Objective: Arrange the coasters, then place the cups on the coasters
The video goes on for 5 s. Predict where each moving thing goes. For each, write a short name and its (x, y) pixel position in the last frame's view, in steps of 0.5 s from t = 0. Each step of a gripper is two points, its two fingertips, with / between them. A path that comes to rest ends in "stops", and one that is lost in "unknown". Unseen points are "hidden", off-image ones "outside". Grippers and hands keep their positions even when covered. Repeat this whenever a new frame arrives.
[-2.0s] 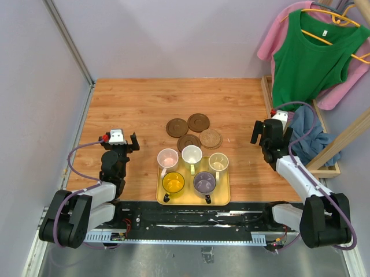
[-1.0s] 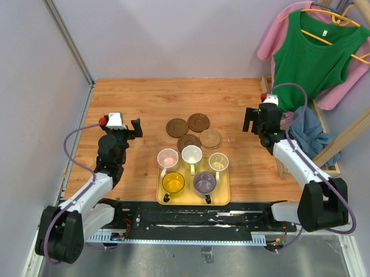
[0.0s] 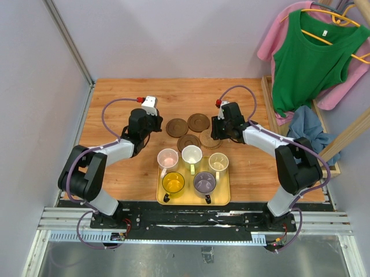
dark brown wooden coaster: (198, 122) (198, 122) (198, 121) (197, 120) (197, 120) (197, 120) (199, 118) (201, 114) stops
light woven coaster: (210, 138) (210, 138) (209, 138) (208, 137) (204, 136) (199, 131) (204, 125) (223, 116) (237, 114) (231, 116) (224, 117)
robot's left gripper: (163, 118)/(163, 118) (164, 119)/(165, 119) (164, 122)/(165, 122) (164, 123)/(164, 123) (164, 125)/(164, 125) (163, 126)/(164, 126) (163, 127)/(163, 127) (162, 128)/(162, 129) (161, 127)/(162, 127) (160, 128)/(162, 128) (161, 128)/(166, 129)
robot's right gripper: (211, 136)/(217, 135) (206, 138)/(223, 135) (203, 142)/(220, 138) (201, 140)/(218, 136) (208, 134)/(211, 134) (205, 131)/(206, 130) (206, 123)/(207, 123) (228, 112)/(230, 112) (242, 110)/(243, 111) (237, 118)/(242, 119) (233, 129)/(243, 131)

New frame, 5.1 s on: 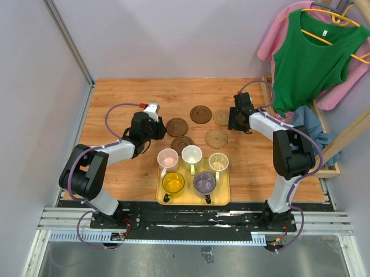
dark brown wooden coaster: (177, 128) (177, 127) (177, 125) (175, 121) (173, 117) (173, 117) (174, 117) (180, 119) (189, 121) stops
dark brown wooden coaster: (201, 114) (201, 114) (201, 114) (201, 114) (201, 114) (201, 114) (201, 114) (204, 114) (208, 114) (211, 117) (213, 119)
dark brown wooden coaster: (182, 145) (182, 145) (179, 144) (170, 139) (159, 134) (151, 124) (153, 119) (159, 117) (168, 118) stops
light woven coaster: (223, 117) (223, 117) (223, 117) (223, 117) (223, 117) (223, 117) (223, 117) (225, 117) (229, 118) (232, 118) (234, 119)
robot's left gripper: (163, 129)/(167, 130) (186, 136)/(187, 137) (185, 142)/(185, 142) (174, 137)/(175, 137) (155, 131)/(156, 131) (150, 118)/(152, 118) (153, 113)/(153, 113) (163, 117)/(164, 117) (170, 116)/(171, 116) (169, 116)/(170, 116) (165, 119)/(167, 119)
robot's right gripper: (230, 128)/(239, 129) (223, 129)/(223, 129) (220, 129)/(221, 129) (221, 128)/(221, 128) (216, 113)/(216, 113) (200, 108)/(200, 108) (201, 111)/(201, 111) (205, 110)/(206, 110) (208, 115)/(209, 115) (213, 120)/(214, 119) (209, 113)/(212, 113)

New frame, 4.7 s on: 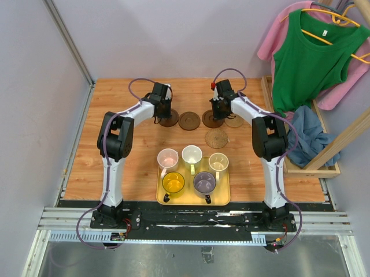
light woven coaster: (216, 138) (215, 139) (209, 139) (192, 140) (180, 141) (180, 141) (180, 141) (176, 141) (165, 139) (154, 137) (142, 126)
robot's left gripper: (168, 117)/(169, 117) (164, 120)/(166, 120) (163, 115)/(167, 115) (159, 122)/(163, 122) (158, 123)/(161, 123) (167, 129)/(167, 129) (182, 137)/(182, 137) (180, 138)/(180, 138) (168, 139)/(168, 139) (153, 140)/(153, 140) (141, 128)/(141, 128)
robot's right gripper: (213, 120)/(214, 120) (211, 115)/(214, 114) (219, 137)/(220, 136) (196, 141)/(197, 141) (177, 139)/(177, 139) (184, 123)/(184, 123) (205, 125)/(205, 124) (212, 118)/(212, 118) (214, 117)/(214, 116) (223, 116)/(225, 116) (236, 109)/(256, 111)

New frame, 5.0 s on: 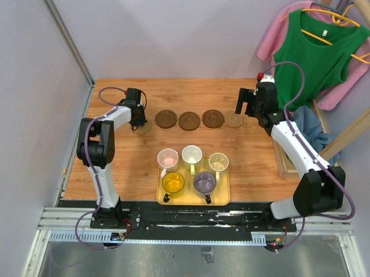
light woven coaster: (142, 126) (142, 118) stops
robot's left gripper: (142, 125)/(142, 125) (143, 116)/(143, 116) (144, 117)/(144, 117) (146, 116)/(146, 116) (146, 116)/(146, 116) (145, 116)/(145, 116) (145, 116)/(145, 116) (145, 116)/(145, 116) (142, 111)/(142, 111) (146, 120)/(146, 120) (151, 121)/(151, 121)
robot's right gripper: (238, 106)/(259, 109) (241, 109)/(261, 112) (243, 111)/(248, 112) (236, 111)/(237, 111) (235, 115)/(236, 115) (236, 117)/(236, 117) (238, 117)/(239, 117) (238, 118)/(238, 118) (237, 108)/(239, 108) (219, 112)/(220, 112) (203, 126)/(204, 126)

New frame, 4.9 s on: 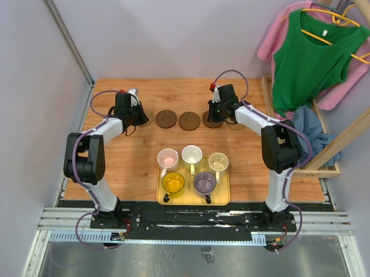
robot's left gripper: (148, 120)/(148, 120) (156, 122)/(156, 122) (157, 125)/(157, 125) (157, 125)/(157, 125) (157, 125)/(157, 125) (160, 126)/(160, 126) (168, 118)/(168, 118) (168, 117)/(168, 117) (164, 119)/(164, 119) (162, 118)/(162, 118) (164, 105)/(164, 105)
robot's right gripper: (208, 121)/(208, 121) (197, 131)/(198, 131) (193, 134)/(193, 134) (192, 132)/(193, 132) (192, 130)/(193, 130) (196, 132)/(197, 132) (205, 122)/(205, 122) (214, 119)/(214, 119) (214, 119)/(214, 119) (214, 119)/(214, 119) (215, 119)/(218, 118)

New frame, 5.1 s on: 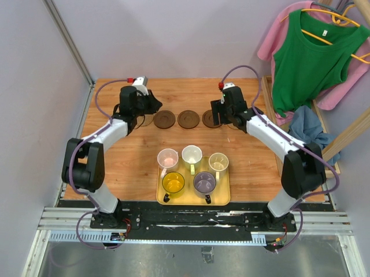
cream cup: (218, 164) (218, 164) (218, 164) (218, 164) (218, 164) (218, 163) (219, 162) (219, 162) (219, 160) (221, 154) (232, 130)
robot's left gripper: (161, 104)/(162, 104) (151, 118)/(158, 118) (149, 128)/(158, 127) (149, 129)/(158, 129) (150, 130)/(158, 130) (152, 130)/(160, 129) stops
robot's right gripper: (215, 119)/(229, 116) (222, 139)/(242, 136) (216, 160)/(235, 155) (214, 168)/(234, 162) (213, 170)/(232, 165) (216, 176)/(236, 171) (221, 175)/(231, 173) (221, 177)/(229, 175) (222, 177)/(225, 176) (224, 170)/(227, 169) (234, 144)/(236, 143)

